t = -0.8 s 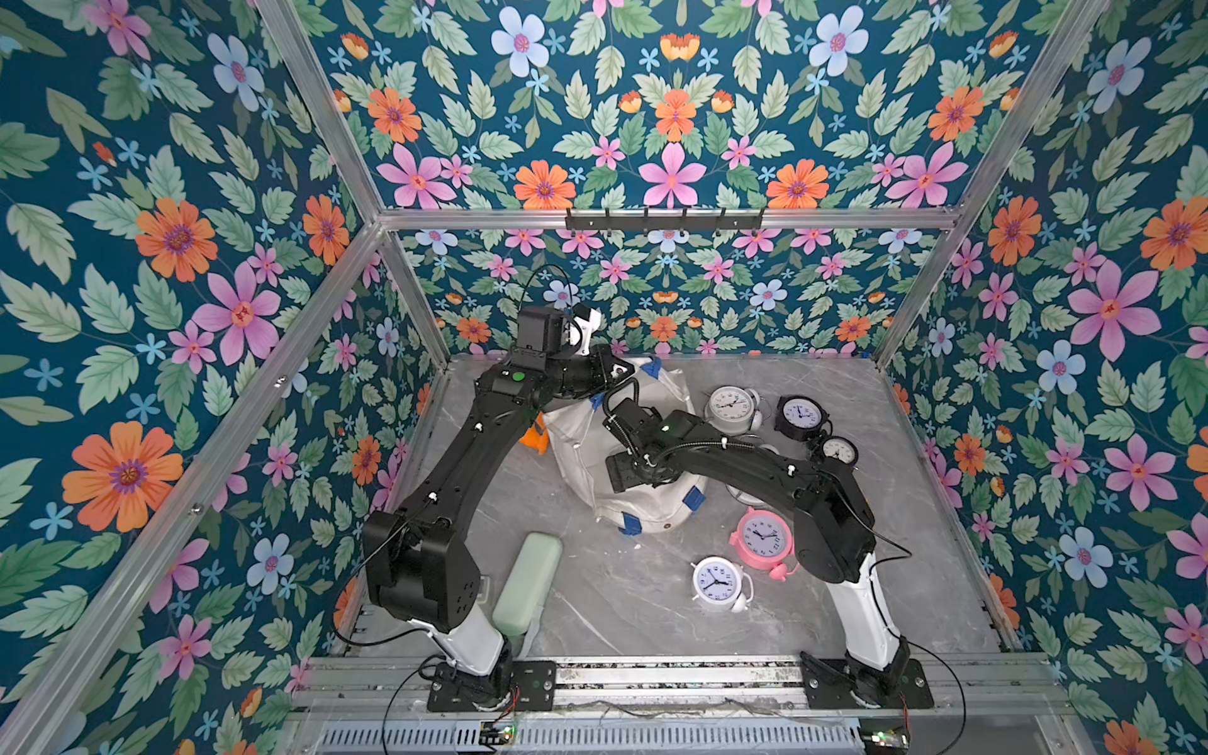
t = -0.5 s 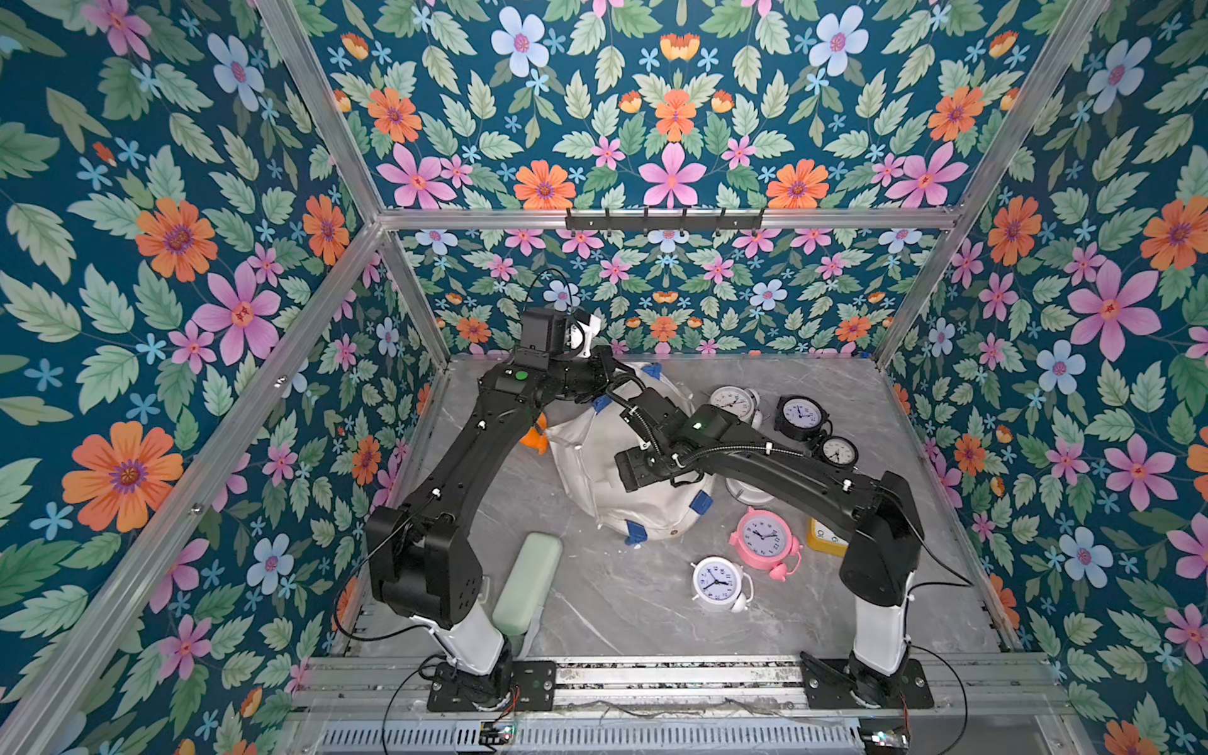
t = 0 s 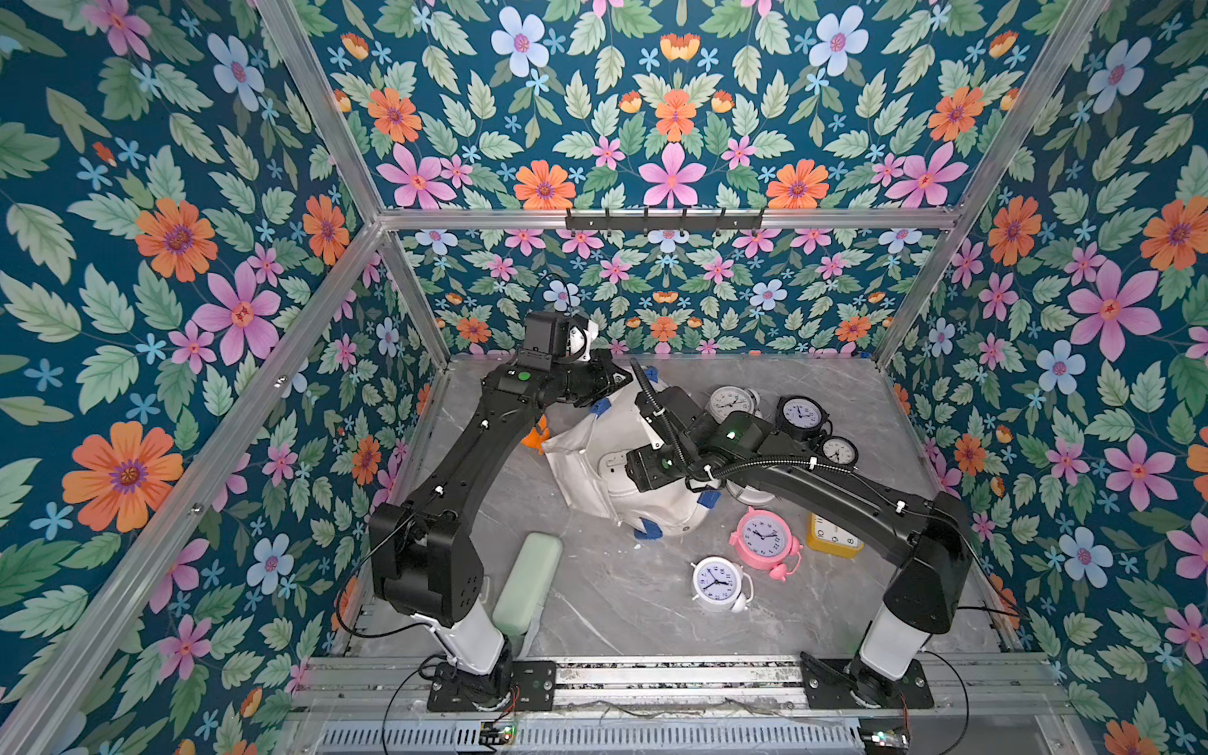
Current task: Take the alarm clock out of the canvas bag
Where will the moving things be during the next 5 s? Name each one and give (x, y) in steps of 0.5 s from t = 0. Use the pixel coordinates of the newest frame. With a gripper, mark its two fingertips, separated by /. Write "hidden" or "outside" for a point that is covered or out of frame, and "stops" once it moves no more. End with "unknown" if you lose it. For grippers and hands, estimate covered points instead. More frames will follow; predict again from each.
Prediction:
white canvas bag with blue handles: (630, 453) (630, 455) (630, 456) (630, 456) (630, 453) (643, 442) (649, 426) (625, 407) (610, 402) stops
white square alarm clock: (621, 472) (627, 478) hidden hidden (634, 476) (671, 451) (719, 443) (726, 454) (725, 470) (708, 485) (699, 495)
robot's left gripper: (631, 378)/(631, 378) (632, 381)/(632, 381) (631, 381)/(631, 381) (631, 381)/(631, 381) (633, 378)/(633, 378) (640, 364)/(640, 364) (662, 339)/(662, 339) (581, 336)/(581, 336) (551, 359)/(554, 351) (523, 347)/(541, 327) (527, 366)/(549, 355)
robot's right gripper: (629, 472)/(661, 459) (608, 477)/(647, 471) (607, 474)/(650, 469) (606, 480)/(647, 475) (615, 478)/(654, 472) (650, 458)/(692, 451) (703, 450)/(743, 445) (710, 459)/(748, 458) (708, 468)/(743, 474) (684, 481)/(724, 481) (678, 494)/(718, 493)

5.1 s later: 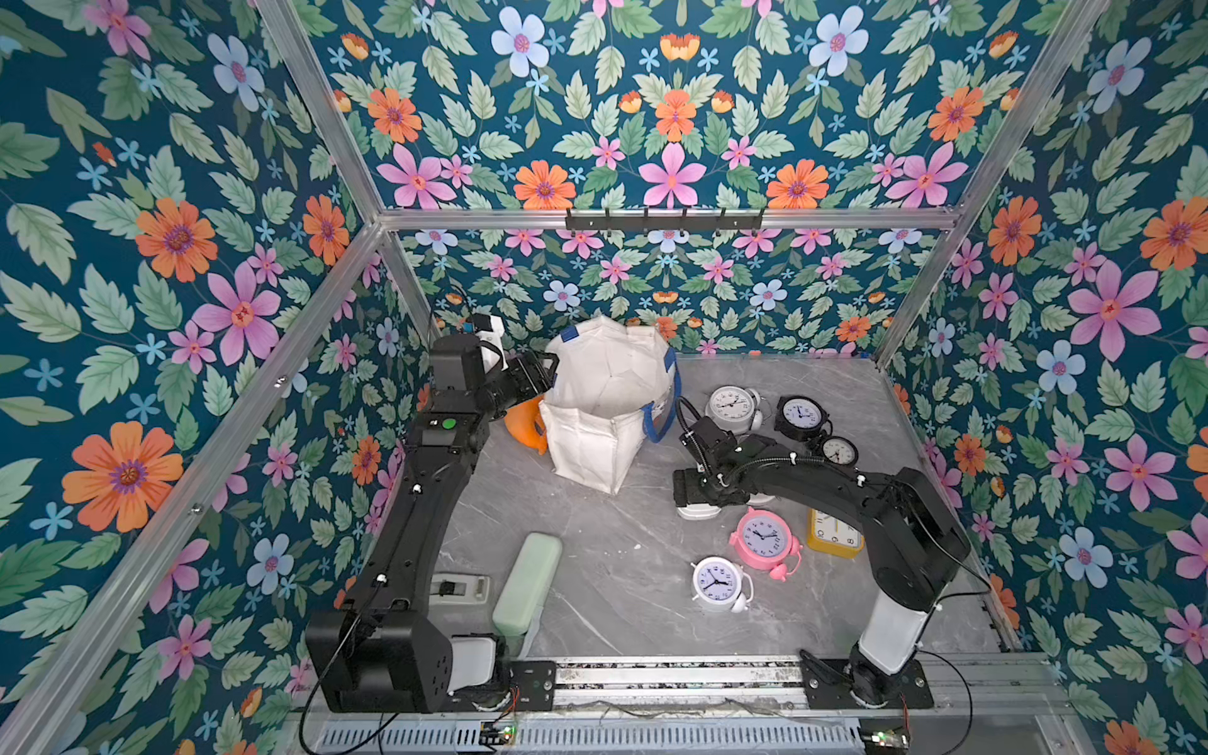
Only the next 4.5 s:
robot's left gripper: (531, 369)/(553, 359) (537, 370)/(558, 362) (538, 378)/(559, 369) (528, 381)/(552, 372) (468, 426)/(504, 408) (435, 491)/(476, 468) (450, 488)/(491, 471) (460, 477)/(502, 464) (463, 463)/(504, 451) (465, 464)/(506, 453)
robot's right gripper: (678, 497)/(718, 496) (679, 501)/(719, 500) (680, 500)/(723, 500) (683, 475)/(728, 473) (751, 445)/(799, 448) (809, 466)/(857, 478) (813, 466)/(861, 475) stops

